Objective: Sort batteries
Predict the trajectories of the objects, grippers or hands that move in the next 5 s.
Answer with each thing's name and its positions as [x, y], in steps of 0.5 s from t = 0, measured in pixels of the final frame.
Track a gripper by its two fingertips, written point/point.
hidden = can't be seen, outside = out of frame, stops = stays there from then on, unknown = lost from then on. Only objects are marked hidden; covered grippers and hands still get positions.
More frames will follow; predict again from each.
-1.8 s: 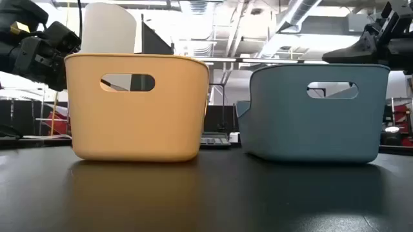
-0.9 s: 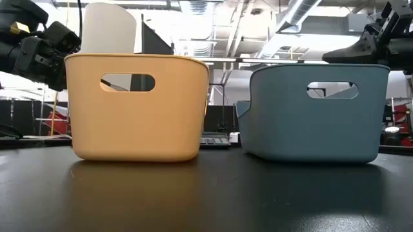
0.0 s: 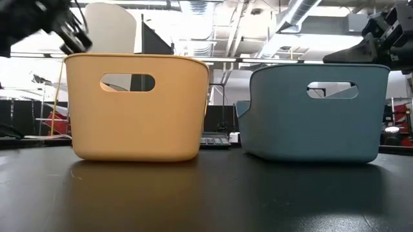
right gripper: [323, 58]/[324, 61] [326, 40]/[326, 44] [330, 22]/[328, 26] [331, 13]/[329, 16] [330, 15]/[329, 18] stops

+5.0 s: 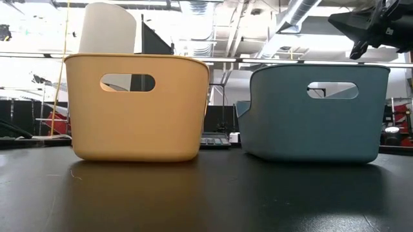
left gripper: outside outside outside [123, 70]/[126, 69] [98, 86]/[103, 85] [0, 132]/[0, 131] outside outside outside outside outside
right gripper: [329, 17]/[328, 20] [329, 17]/[328, 20] [329, 17]/[328, 20] [329, 17]/[328, 20] [327, 21]/[326, 24] [325, 26]/[324, 28] [325, 26]/[324, 29] [325, 27]/[323, 30] [324, 28]/[323, 31] stops

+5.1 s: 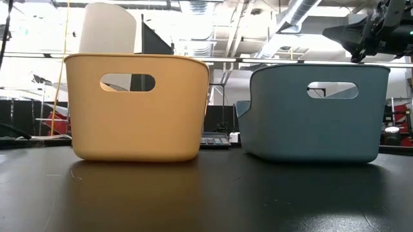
left gripper: outside outside outside outside outside outside outside [137, 60]/[141, 59] [101, 74]/[106, 73] [65, 88]/[72, 87] [15, 102]/[22, 101]

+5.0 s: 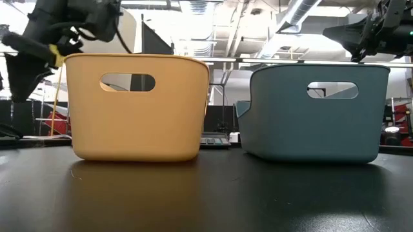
orange plastic bin: [137, 107] [137, 107] [145, 107] [154, 106] [164, 108] [181, 109] [175, 107] [167, 106] [172, 108] stops
left gripper: [15, 102]/[22, 101] [0, 134]/[0, 132] outside outside [15, 150]/[21, 148] [44, 146]/[50, 144] [0, 134]/[0, 133] outside [43, 113]/[50, 112] [17, 110]/[20, 109] outside

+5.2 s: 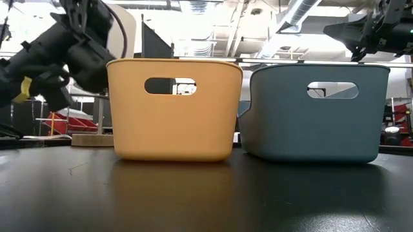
orange plastic bin: [174, 110] [174, 110] [174, 110] [174, 110] [174, 110] [175, 110] [175, 110] [187, 109] [203, 109] stops
teal plastic bin: [314, 113] [314, 113] [314, 113] [314, 113] [314, 113] [314, 113] [314, 113] [319, 113] [331, 113] stops
black and copper battery: hidden hidden hidden hidden hidden hidden [57, 154] [61, 155] [60, 156] [58, 153] [64, 138]
left gripper: outside outside outside outside outside outside [59, 146]/[63, 143] [59, 161]/[63, 157] [61, 162]/[63, 158] [59, 159]/[61, 156] [65, 143]/[68, 140]

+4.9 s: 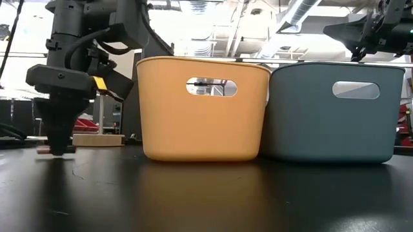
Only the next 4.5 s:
black and copper battery: [56, 150] [96, 91] hidden hidden hidden hidden hidden hidden hidden hidden
left gripper: [57, 155]/[59, 152] [99, 96]/[101, 93] [146, 80]/[149, 78] [164, 76]/[171, 71] [155, 50]/[163, 41] [137, 53]/[145, 47] [123, 56]/[132, 52] [114, 52]/[122, 48] [114, 48]/[122, 44] [114, 48]/[122, 44]

